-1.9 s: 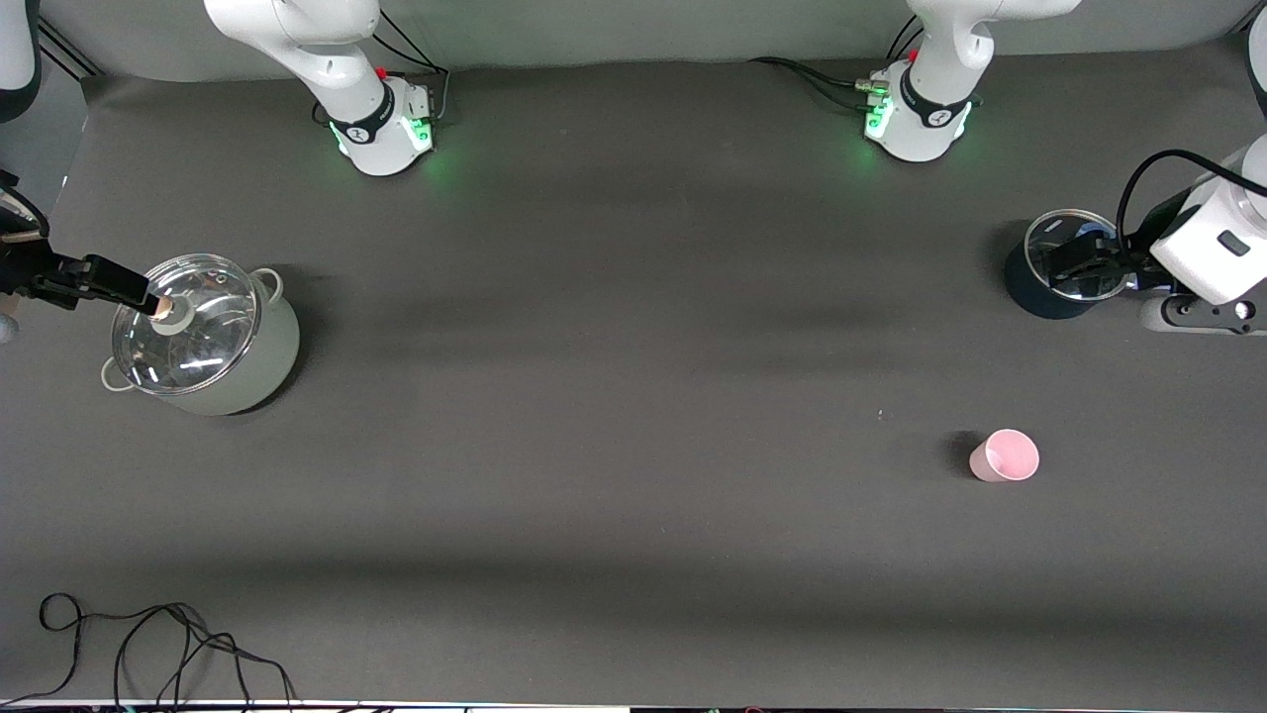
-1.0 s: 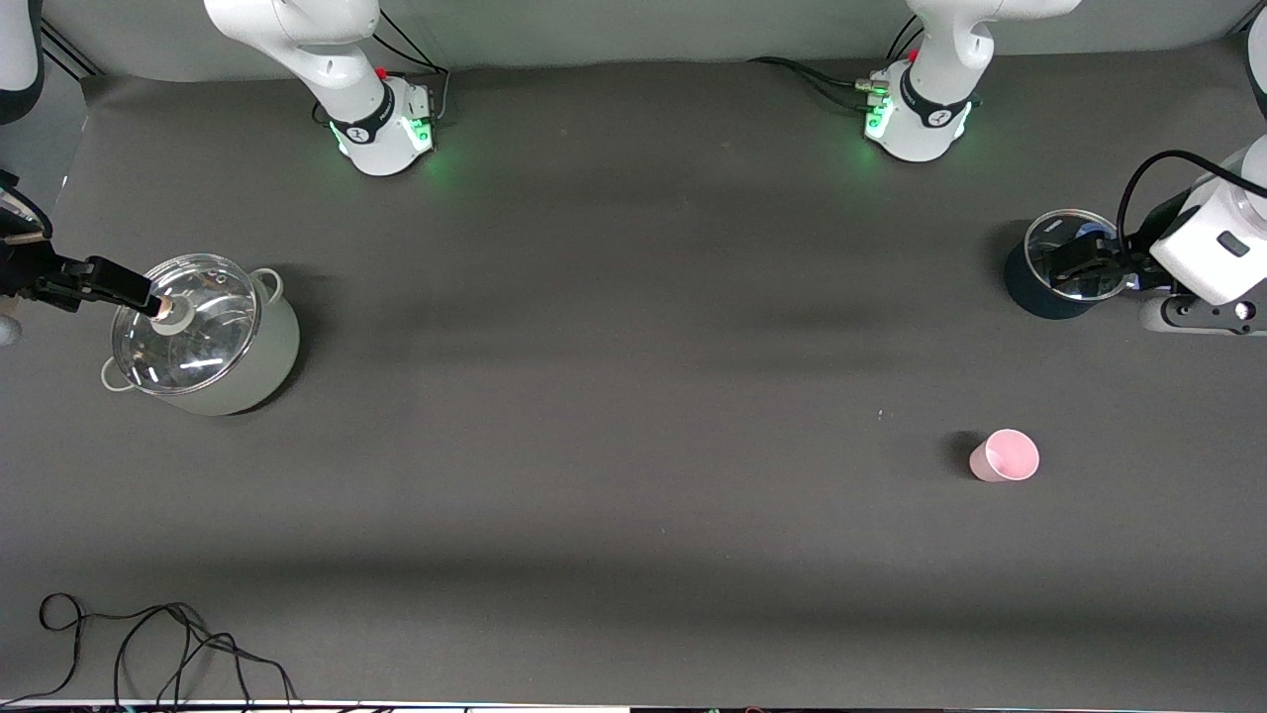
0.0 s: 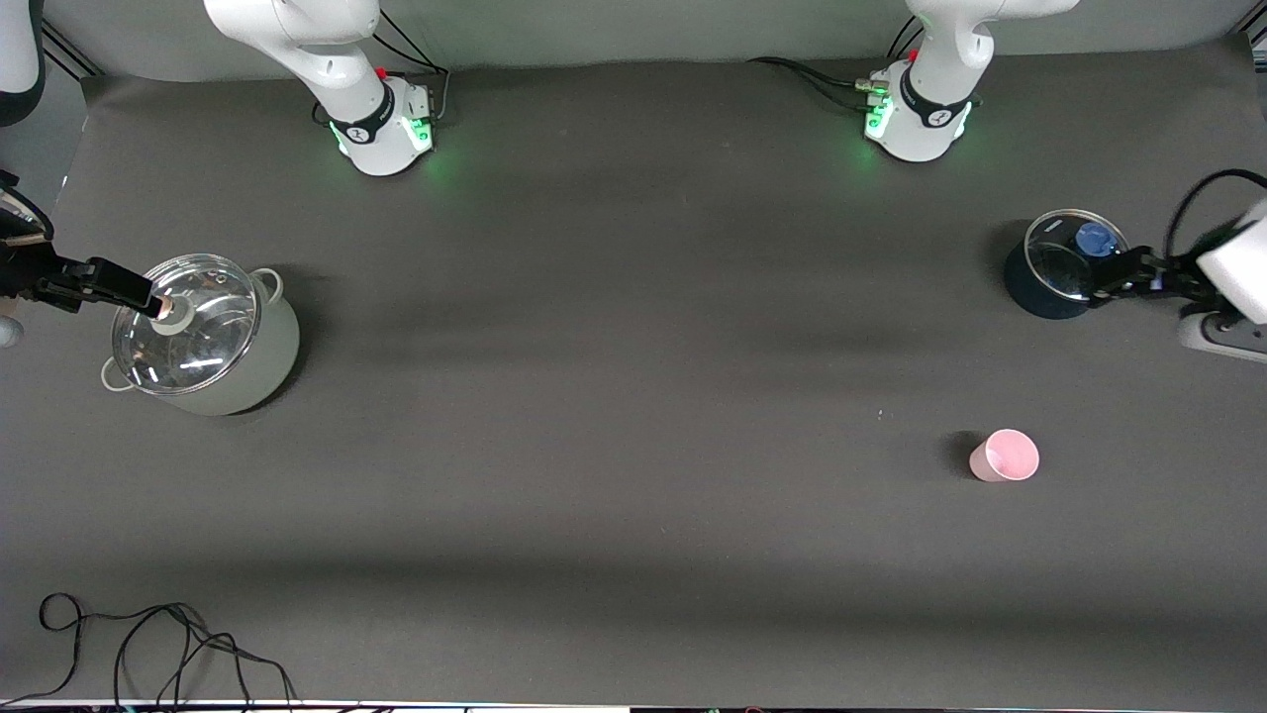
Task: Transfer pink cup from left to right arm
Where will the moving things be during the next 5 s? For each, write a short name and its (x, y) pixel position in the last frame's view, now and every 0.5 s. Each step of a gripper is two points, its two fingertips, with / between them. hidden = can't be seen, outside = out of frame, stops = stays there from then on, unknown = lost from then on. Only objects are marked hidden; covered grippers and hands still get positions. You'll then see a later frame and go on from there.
robot's left gripper: (1095, 302)/(1179, 319) (1151, 331)/(1214, 384) (1152, 358)/(1195, 415) (1172, 362)/(1203, 422) (1105, 398)/(1128, 455) (1068, 418)/(1095, 473) (1035, 427)/(1064, 478) (1020, 417)/(1046, 466) (1005, 421)/(1030, 472) (986, 432)/(1013, 482) (977, 435)/(1004, 485)

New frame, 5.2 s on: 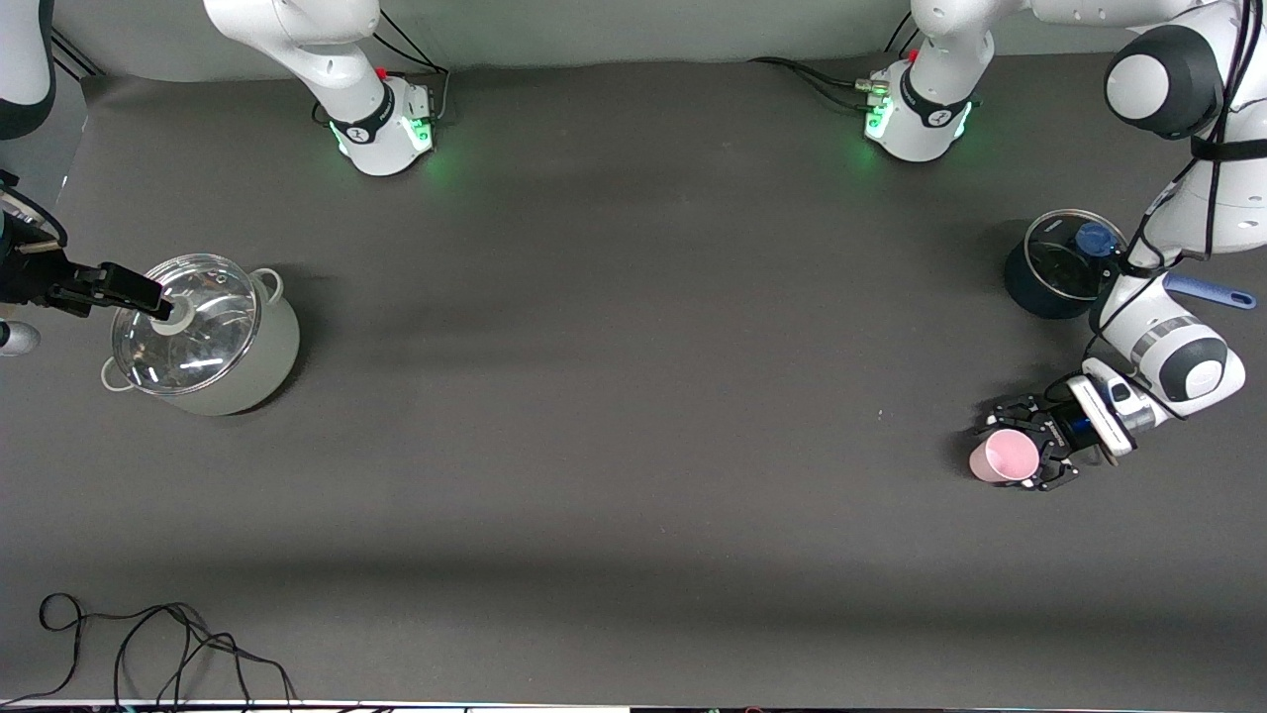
pink cup: (1004, 456) (999, 457) (986, 466) (927, 482) (827, 458) (716, 392) (631, 304) (610, 283) stops
robot's left gripper: (976, 436)/(1003, 484) (976, 445)/(995, 479) (964, 460)/(984, 495) (902, 475)/(923, 515) (801, 441)/(820, 484) (704, 383)/(722, 428) (617, 292)/(633, 336) (605, 279)/(622, 322) stops
robot's right gripper: (92, 310)/(165, 313) (93, 310)/(166, 313) (93, 310)/(166, 313) (98, 306)/(169, 310) (185, 282)/(233, 318) (351, 244)/(379, 304) (478, 257)/(493, 329) (541, 228)/(556, 299) (595, 216)/(620, 282) (579, 214)/(604, 276) (585, 239)/(594, 263)

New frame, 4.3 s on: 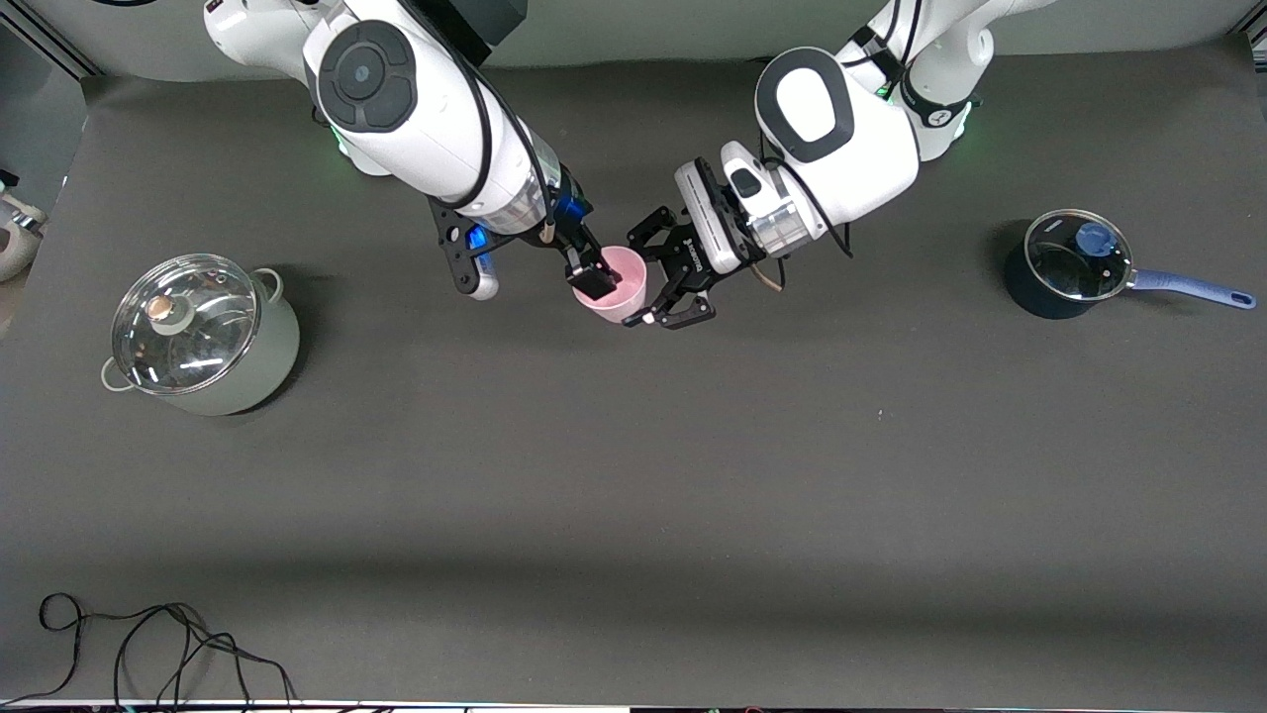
pink cup: (610, 283) (607, 280) (603, 277) (566, 282) (466, 302) (333, 316) (268, 341) (312, 377) (340, 382) stops
robot's left gripper: (605, 279)/(622, 322) (605, 279)/(622, 322) (598, 269)/(613, 313) (602, 269)/(623, 323) (620, 282)/(648, 345) (696, 343)/(727, 406) (770, 315)/(781, 378) (891, 286)/(902, 335) (988, 290)/(1020, 337) (1083, 293)/(1141, 326) (1077, 294)/(1152, 306)
robot's right gripper: (586, 215)/(612, 279) (581, 228)/(598, 268) (589, 253)/(590, 256) (579, 259)/(581, 262) (474, 295)/(477, 297) (276, 303)/(279, 304) (238, 341)/(242, 342) (288, 373)/(291, 373) (320, 376)/(322, 377) (328, 375)/(330, 376) (328, 377)/(334, 378)

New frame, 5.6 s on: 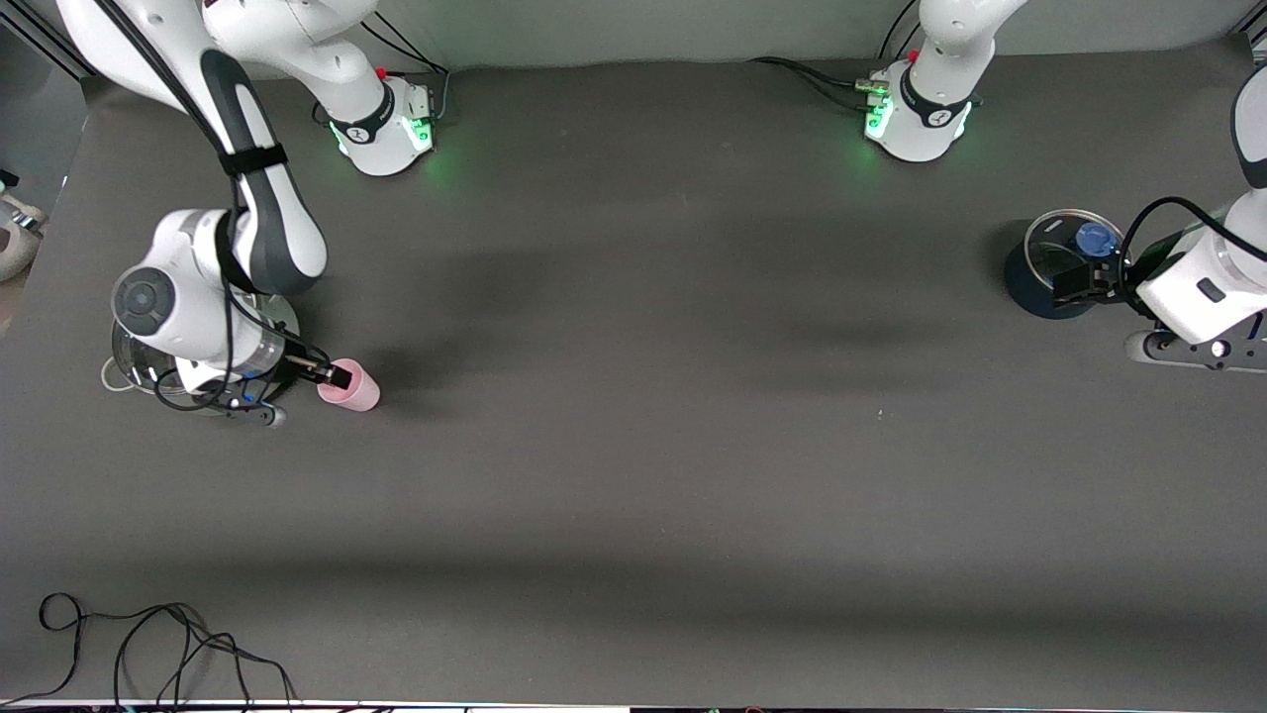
robot's right gripper: (307, 371)/(344, 382) (278, 332)/(330, 343) (191, 278)/(252, 287) (143, 259)/(210, 270) (148, 266)/(216, 277) (130, 266)/(199, 277) (112, 270)/(187, 277) (84, 299)/(158, 305) (102, 299)/(171, 302) stops

